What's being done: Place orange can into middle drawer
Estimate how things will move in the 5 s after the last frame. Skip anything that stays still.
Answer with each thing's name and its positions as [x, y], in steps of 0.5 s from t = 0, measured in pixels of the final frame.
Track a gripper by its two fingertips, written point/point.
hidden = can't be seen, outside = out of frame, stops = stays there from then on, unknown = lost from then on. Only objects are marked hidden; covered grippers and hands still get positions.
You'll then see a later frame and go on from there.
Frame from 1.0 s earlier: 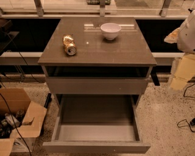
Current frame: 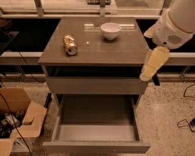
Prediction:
crumpled orange can: [70, 45] [70, 45] [70, 45] [70, 45] [70, 45] [70, 45] [70, 45] [70, 45] [70, 45] [68, 42] [67, 40]
robot gripper: [144, 79]/[145, 35] [126, 71]/[129, 33] [112, 65]/[116, 34] [107, 65]/[112, 34] [97, 63]/[103, 34] [87, 60]/[93, 33] [77, 58]/[84, 33] [69, 57]/[77, 34] [64, 56]/[72, 34] [63, 53]/[69, 35] [65, 48]/[69, 34]

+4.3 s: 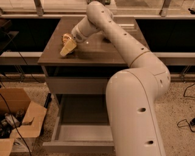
crumpled orange can: [68, 43] [67, 41] [66, 38] [67, 37] [73, 41] [81, 50] [95, 69] [98, 94] [98, 103] [95, 106] [96, 109]
robot gripper: [62, 55]/[69, 35] [64, 50]/[69, 34] [67, 45]/[68, 33] [70, 43]/[70, 33] [78, 48]/[77, 38] [87, 58]/[86, 47] [102, 77]/[101, 64] [105, 101]/[105, 89] [103, 110]/[104, 99] [99, 112]/[101, 103] [99, 115]/[101, 107]

